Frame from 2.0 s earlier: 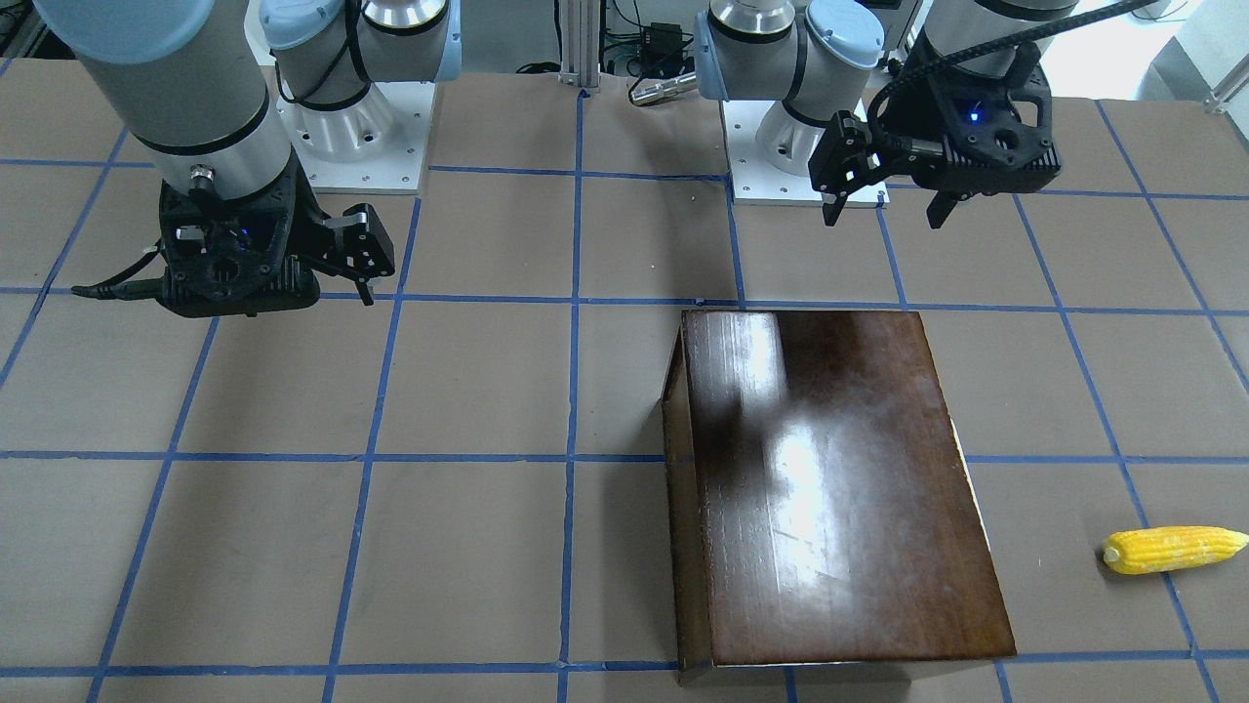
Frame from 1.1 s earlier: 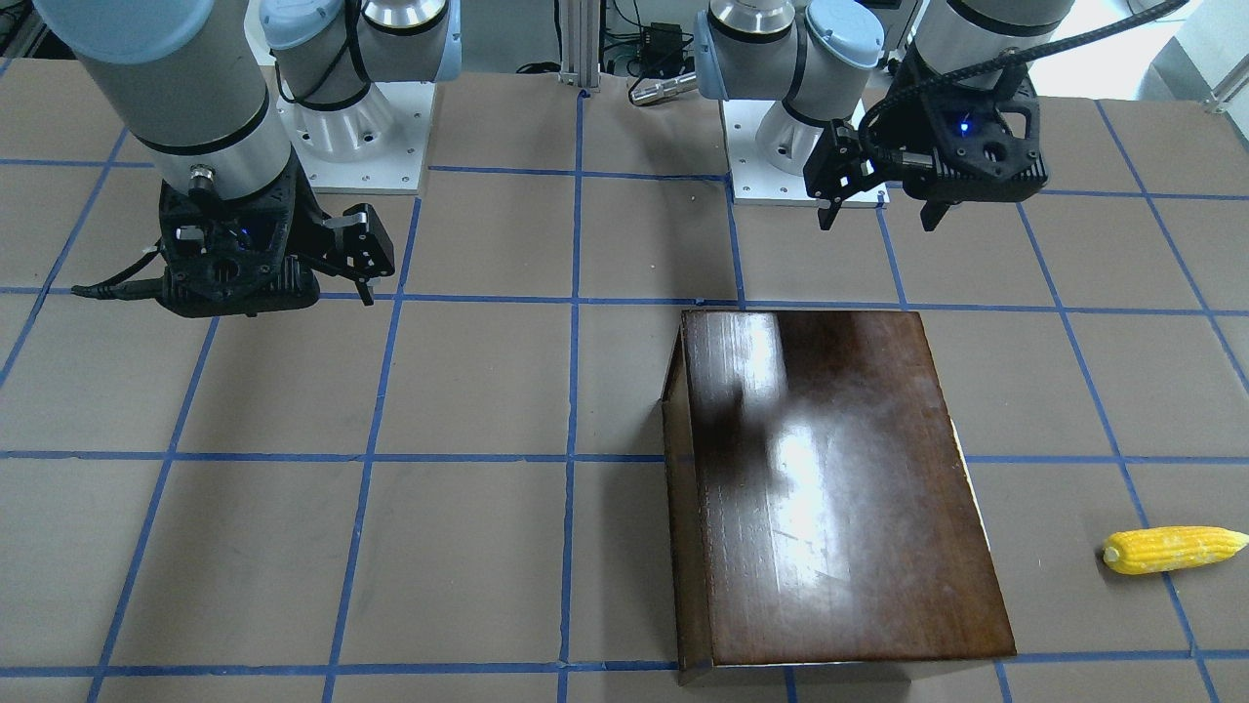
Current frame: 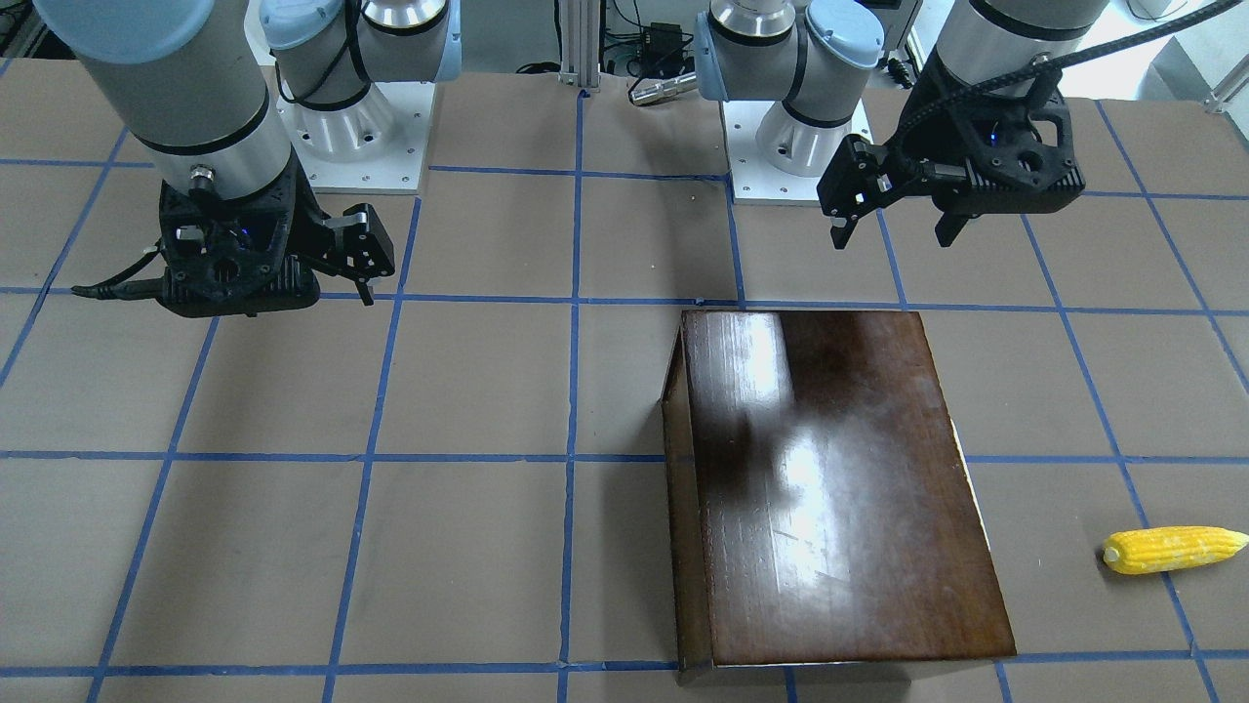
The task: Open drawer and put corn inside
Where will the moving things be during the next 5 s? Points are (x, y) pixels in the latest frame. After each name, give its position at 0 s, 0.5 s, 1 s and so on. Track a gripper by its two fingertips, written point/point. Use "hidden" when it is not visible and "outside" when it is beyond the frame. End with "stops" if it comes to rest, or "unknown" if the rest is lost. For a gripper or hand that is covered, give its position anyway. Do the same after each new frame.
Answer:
robot's left gripper: (934, 244)/(839, 245) (987, 283)/(890, 279) (1056, 348)/(974, 340) (1069, 431)/(996, 418) (1052, 472)/(983, 457) (1030, 488)/(967, 477) (1025, 488)/(964, 484) (1019, 490)/(958, 485) (1013, 494)/(953, 487) stops

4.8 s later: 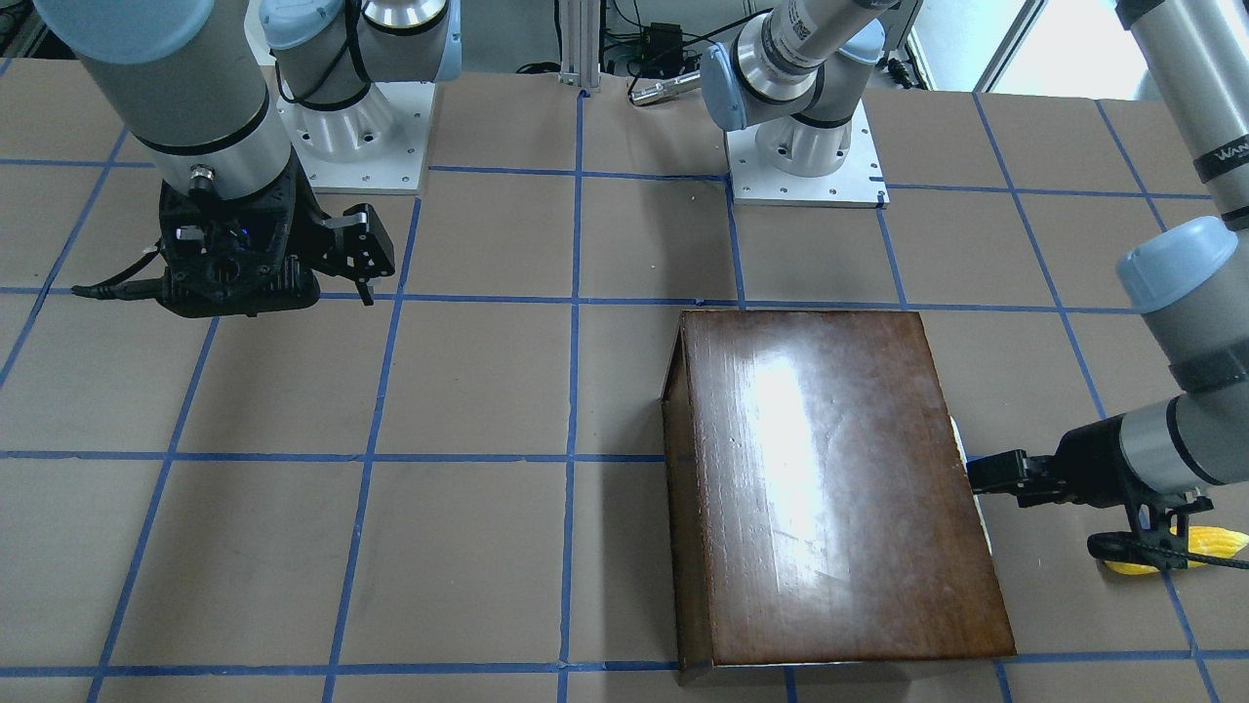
wooden drawer with dark front: (851, 488) (863, 488) (875, 488) (895, 488) (922, 488) (940, 488) stops
robot's left gripper: (1012, 499)/(952, 490) (1019, 505)/(958, 496) (1040, 503)/(979, 496) (1061, 498)/(1002, 492) (1084, 494)/(1026, 488) (1103, 490)/(1045, 485) (1112, 487)/(1055, 481) (1149, 483)/(1085, 475) (1197, 494)/(1119, 466) (1220, 524)/(1139, 480) (1239, 538)/(1158, 488)

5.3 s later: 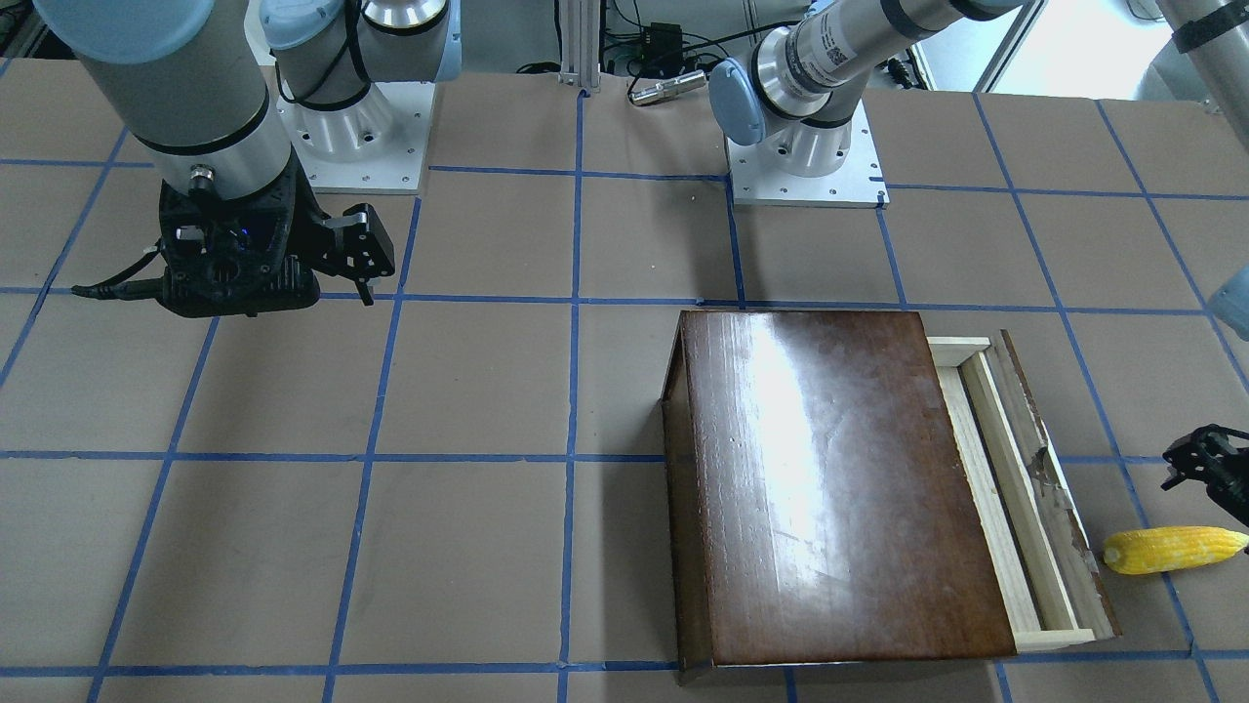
yellow corn cob: (1173, 549) (1173, 549) (1173, 549) (1173, 549) (1173, 549) (1174, 549) (1185, 547) (1215, 541) (1229, 527) (1212, 500) (1184, 483)
robot's left gripper: (1242, 547)/(1167, 488) (1227, 561)/(1173, 491) (1209, 570)/(1171, 499) (1181, 578)/(1148, 508) (1178, 581)/(1145, 512) (1174, 583)/(1144, 519) (1175, 569)/(1160, 539) (1230, 551)/(1215, 531) outside/(1232, 512) (1231, 514)/(1202, 502) (1179, 491)/(1151, 486)

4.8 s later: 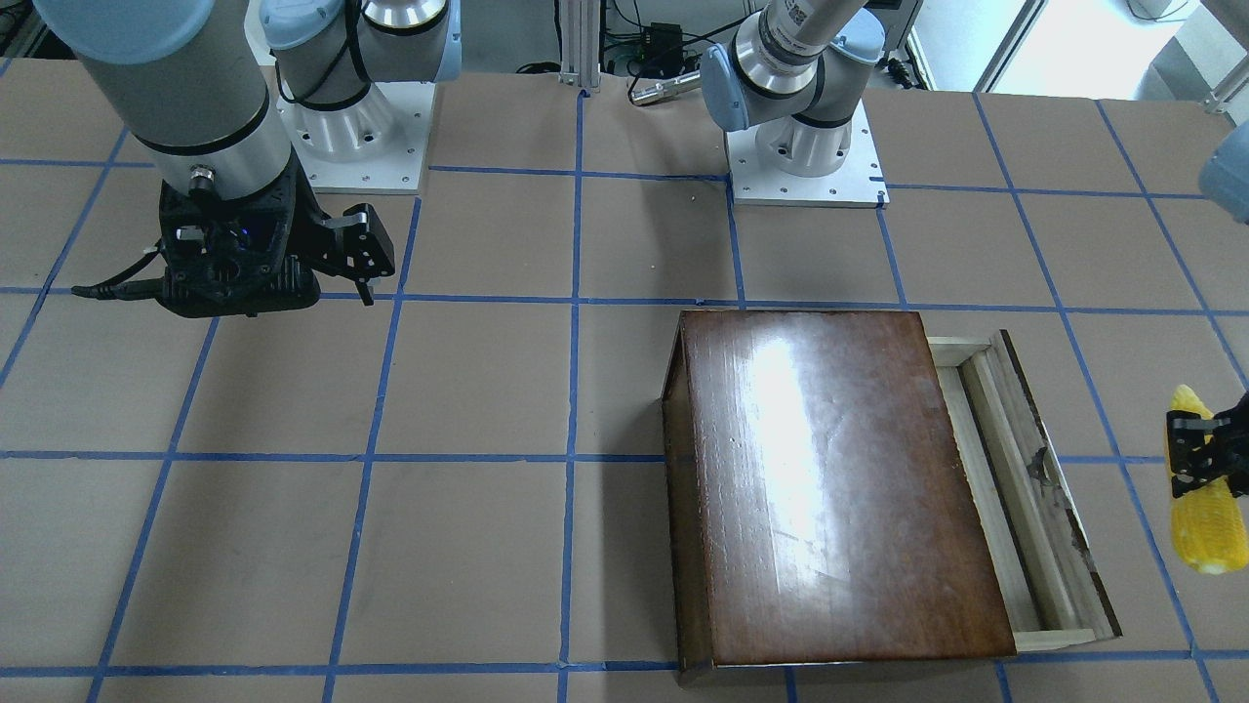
yellow corn cob: (1202, 484) (1159, 481) (1118, 484) (1076, 489) (1035, 494) (1021, 495) (1011, 495) (1000, 496) stops
robot's left gripper: (1204, 500)/(1175, 492) (1116, 500)/(1090, 499) (1052, 514)/(1028, 513) (1033, 510)/(1011, 509) (1031, 505)/(1008, 504) (1058, 489)/(1002, 486) (1082, 460)/(1011, 455) (1055, 391)/(973, 383) (943, 299)/(848, 289) (897, 253)/(807, 247) (894, 257)/(806, 252)

